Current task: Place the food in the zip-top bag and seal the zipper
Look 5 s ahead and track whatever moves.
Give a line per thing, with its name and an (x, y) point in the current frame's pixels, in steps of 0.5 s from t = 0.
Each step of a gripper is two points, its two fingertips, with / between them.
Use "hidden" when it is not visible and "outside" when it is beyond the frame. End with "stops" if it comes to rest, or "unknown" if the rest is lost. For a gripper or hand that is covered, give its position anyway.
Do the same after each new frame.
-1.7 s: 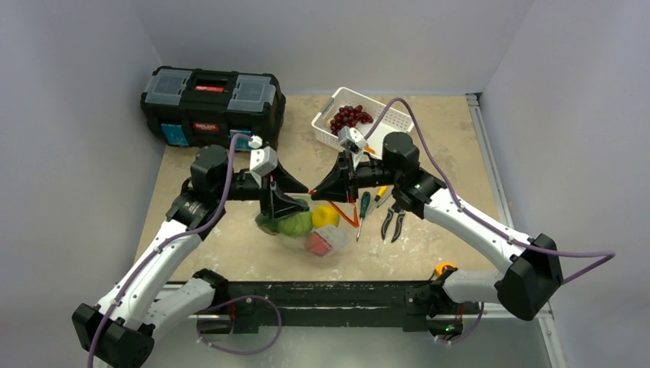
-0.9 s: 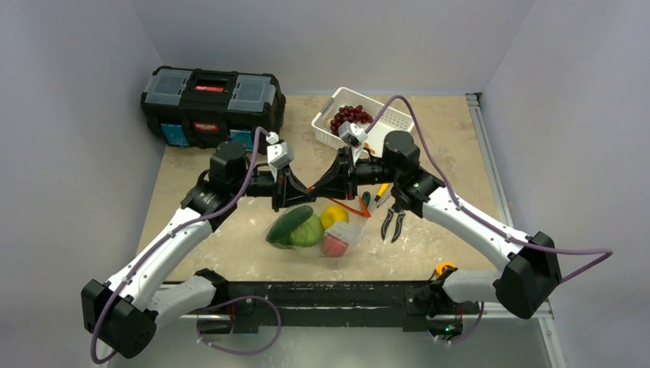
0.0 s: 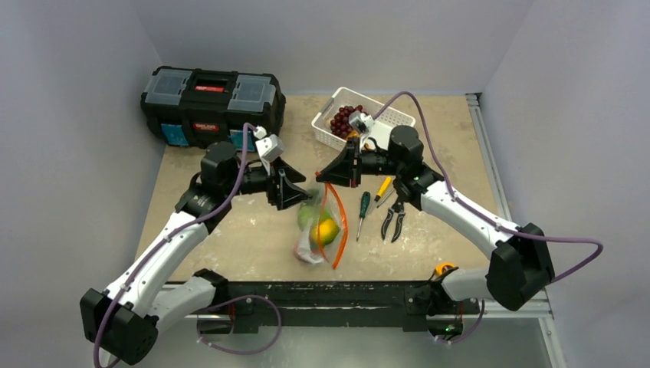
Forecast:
clear zip-top bag with orange zipper: (321, 226) (322, 217) (321, 211) (313, 223) (309, 225) stops
dark green cucumber: (314, 199) (303, 197) (291, 199) (282, 229) (278, 233) (276, 233) (277, 229) (278, 229) (279, 231) (279, 231) (279, 225)
light green cabbage: (312, 216) (308, 211) (304, 210) (301, 230) (297, 235) stops
yellow lemon: (324, 232) (328, 218) (330, 206) (323, 210) (320, 214) (319, 215) (322, 218) stops
red peach: (308, 249) (317, 239) (327, 231) (332, 235) (327, 239) (325, 240) (326, 244) (327, 244) (327, 244) (326, 243) (322, 247)
robot's left gripper: (305, 178)/(312, 194) (291, 172)/(304, 194) (279, 172)/(296, 192) (300, 191)/(305, 206) (301, 204)/(301, 205) (300, 205)/(301, 206) (300, 198)/(303, 212) (303, 203)/(303, 204) (303, 204)/(303, 204) (300, 202)/(300, 203) (301, 197)/(304, 205)
robot's right gripper: (317, 177)/(317, 176) (297, 172)/(297, 171) (296, 179)/(296, 178) (297, 196)/(297, 194) (306, 204)/(300, 183) (306, 202)/(304, 193) (305, 200)/(305, 198) (306, 200)/(305, 196) (296, 203)/(292, 190) (298, 196)/(298, 195) (308, 198)/(307, 196)

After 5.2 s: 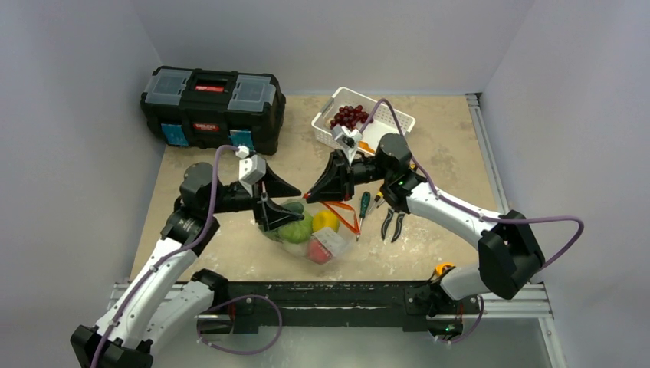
dark green cucumber: (280, 219) (282, 221) (283, 224) (285, 227) (284, 229) (294, 212) stops
robot's left gripper: (300, 193)/(303, 214) (304, 195)/(305, 199) (303, 197)/(304, 200) (303, 198)/(303, 201) (298, 198)/(299, 199) (297, 192)/(298, 195) (303, 192)/(304, 196) stops

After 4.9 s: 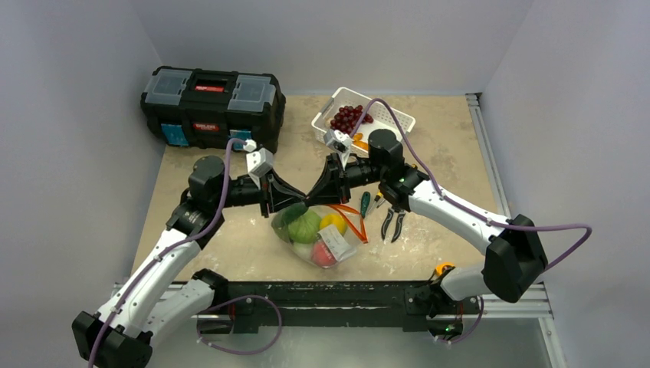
clear zip-top bag with orange zipper: (320, 232) (320, 232) (321, 232) (318, 226) (319, 230) (307, 228) (299, 236) (308, 228) (315, 207) (320, 200) (321, 202)
dark green cucumber: (290, 215) (290, 214) (291, 218) (286, 234) (283, 233) (271, 234) (268, 238) (268, 229) (287, 194) (299, 183) (302, 188)
light green cabbage: (304, 227) (303, 226) (303, 229) (306, 234) (303, 236) (291, 236) (285, 240) (290, 231) (299, 208) (308, 200) (307, 203)
yellow lemon: (333, 226) (332, 225) (332, 226) (329, 215) (331, 223) (318, 220) (312, 225) (320, 224) (323, 208) (327, 202) (328, 198)
red peach: (324, 253) (324, 253) (326, 254) (337, 240) (334, 251) (321, 246) (313, 255) (314, 253) (312, 233) (315, 222) (315, 222)
robot's left gripper: (306, 196)/(306, 198) (296, 197)/(296, 198) (297, 190)/(306, 217) (308, 190)/(315, 209) (308, 184)/(317, 211) (315, 204)/(315, 205) (308, 200)/(308, 200) (304, 192)/(307, 204) (279, 176)/(293, 185) (300, 187)/(317, 197) (308, 178)/(328, 185)
robot's right gripper: (305, 202)/(304, 200) (304, 199)/(304, 197) (305, 199)/(305, 197) (303, 198)/(302, 197) (299, 203)/(299, 201) (292, 197)/(292, 195) (310, 202)/(310, 200) (308, 193)/(308, 192) (296, 168)/(298, 167) (301, 156)/(302, 156) (305, 152)/(307, 153)

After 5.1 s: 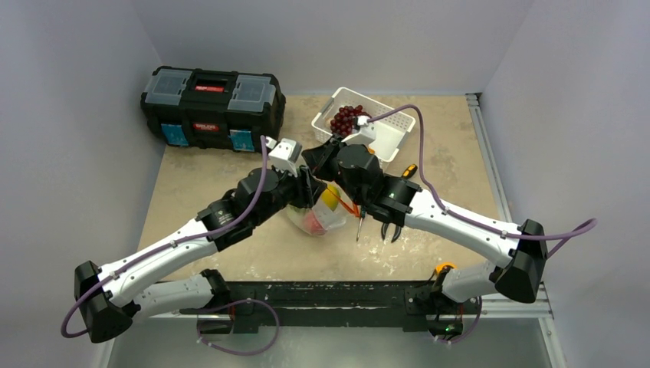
clear zip-top bag with orange zipper: (321, 203) (323, 202) (325, 203) (321, 203) (324, 197) (327, 194) (319, 210) (314, 230) (311, 249) (315, 255) (309, 242)
dark green cucumber: (302, 190) (304, 188) (305, 190) (299, 186) (305, 182) (309, 179) (301, 194) (308, 207) (321, 218) (328, 226) (328, 220)
light green cabbage: (306, 204) (309, 202) (313, 206) (308, 200) (312, 194) (316, 192) (308, 207) (310, 223) (318, 238) (325, 245) (323, 239)
yellow lemon: (328, 196) (331, 197) (334, 196) (327, 199) (330, 195) (333, 190) (325, 207) (320, 232) (317, 256) (318, 267) (306, 252)
red peach: (315, 223) (320, 221) (327, 221) (317, 224) (318, 215) (326, 209) (313, 231) (304, 247) (300, 260) (301, 266) (293, 250)
robot's left gripper: (313, 179)/(325, 183) (317, 182)/(324, 186) (321, 185)/(323, 186) (308, 187)/(329, 197) (309, 180)/(325, 183) (310, 173)/(321, 173) (307, 188)/(308, 188) (311, 217)/(311, 217) (315, 231)/(315, 231) (314, 231)/(314, 232) (293, 200)/(304, 216)
robot's right gripper: (305, 152)/(307, 153) (304, 156)/(306, 156) (303, 156)/(304, 157) (299, 160)/(300, 161) (298, 158)/(300, 158) (299, 155)/(301, 156) (280, 166)/(301, 157) (317, 206)/(308, 171) (322, 223)/(313, 200) (316, 212)/(315, 208) (310, 197)/(310, 196)

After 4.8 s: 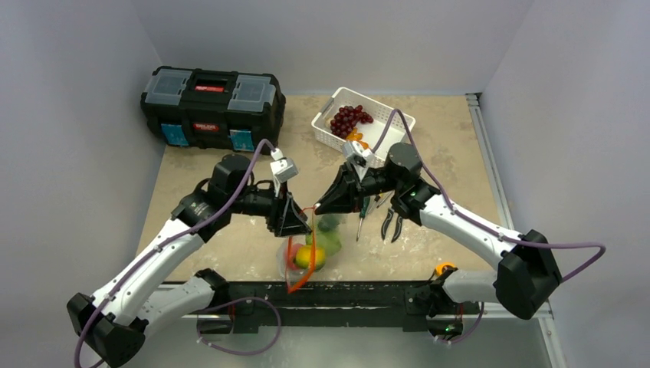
clear zip-top bag with orange zipper: (311, 249) (307, 228) (313, 213) (316, 207) (311, 212) (311, 224) (309, 223) (309, 223) (312, 226) stops
dark green cucumber: (328, 223) (329, 215) (333, 204) (335, 200) (330, 204) (332, 209) (334, 210) (334, 210) (337, 218) stops
light green cabbage: (325, 241) (318, 234) (320, 222) (322, 218) (316, 221) (324, 227) (325, 229) (325, 229) (325, 233) stops
yellow lemon: (310, 257) (299, 241) (302, 226) (303, 220) (295, 223) (304, 235) (303, 237) stops
red peach: (297, 255) (286, 240) (289, 221) (292, 211) (286, 217) (292, 230) stops
robot's left gripper: (307, 218)/(311, 229) (283, 186)/(301, 204) (272, 197)/(290, 214) (281, 198)/(293, 207) (287, 221)/(288, 222) (291, 226)/(298, 243) (281, 196)/(296, 216) (307, 205)/(313, 211) (303, 213)/(303, 214) stops
robot's right gripper: (315, 209)/(314, 207) (308, 188)/(309, 187) (312, 174)/(313, 173) (314, 172)/(316, 172) (313, 180)/(313, 178) (309, 194)/(309, 192) (310, 190)/(311, 189) (311, 189)/(311, 188) (314, 208)/(313, 197) stops

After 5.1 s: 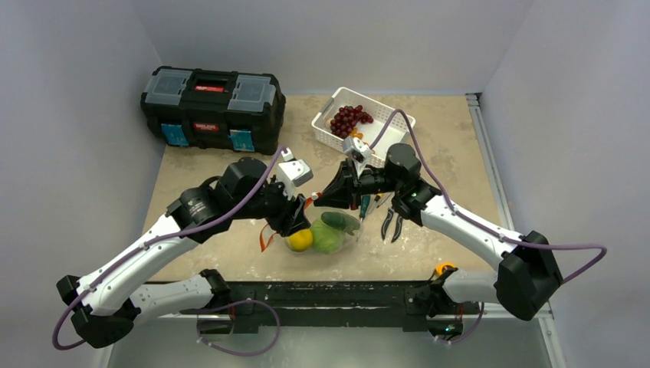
robot's left gripper: (300, 211)/(309, 223) (300, 176)/(312, 192) (317, 183)/(323, 195) (319, 192)/(320, 195) (318, 193)/(319, 195) (317, 195)/(318, 197) stops
robot's right gripper: (314, 202)/(314, 201) (314, 200)/(314, 198) (314, 199)/(314, 198) (315, 200)/(315, 198) (316, 197)/(316, 195) (317, 196)/(317, 195) (315, 207)/(322, 177) (309, 224)/(309, 196) (299, 220)/(297, 200) (300, 208)/(300, 207) (304, 207)/(304, 206)

